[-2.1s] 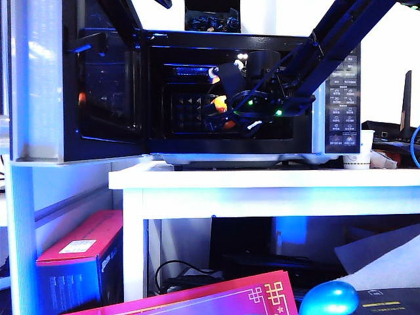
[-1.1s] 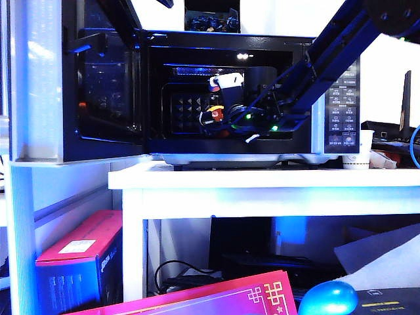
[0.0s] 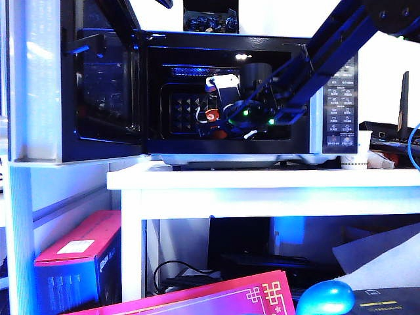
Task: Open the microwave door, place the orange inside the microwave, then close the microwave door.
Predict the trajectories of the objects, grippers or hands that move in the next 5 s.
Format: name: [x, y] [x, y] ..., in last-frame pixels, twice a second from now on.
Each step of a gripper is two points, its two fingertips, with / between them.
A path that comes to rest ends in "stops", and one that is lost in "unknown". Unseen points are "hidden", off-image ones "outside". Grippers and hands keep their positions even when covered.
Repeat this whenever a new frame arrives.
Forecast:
right gripper: [200, 125]/[231, 123] [200, 127]/[232, 124] [200, 129]/[232, 125] [203, 131]/[232, 127] [209, 132]/[236, 127] [220, 136]/[245, 132] [230, 110]/[255, 107] outside outside outside outside

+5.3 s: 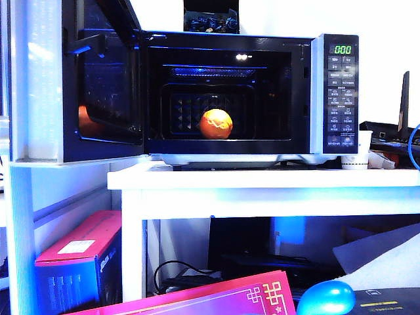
black microwave door: [80, 80] [130, 79] [215, 80] [229, 83] [233, 86] [232, 87] [231, 89] [229, 89] stops
left gripper: outside outside outside [219, 23]/[223, 22] [236, 33]/[240, 32] [251, 44]/[255, 41] [255, 48]/[258, 46] [256, 54]/[259, 51] [251, 57]/[254, 55] outside outside

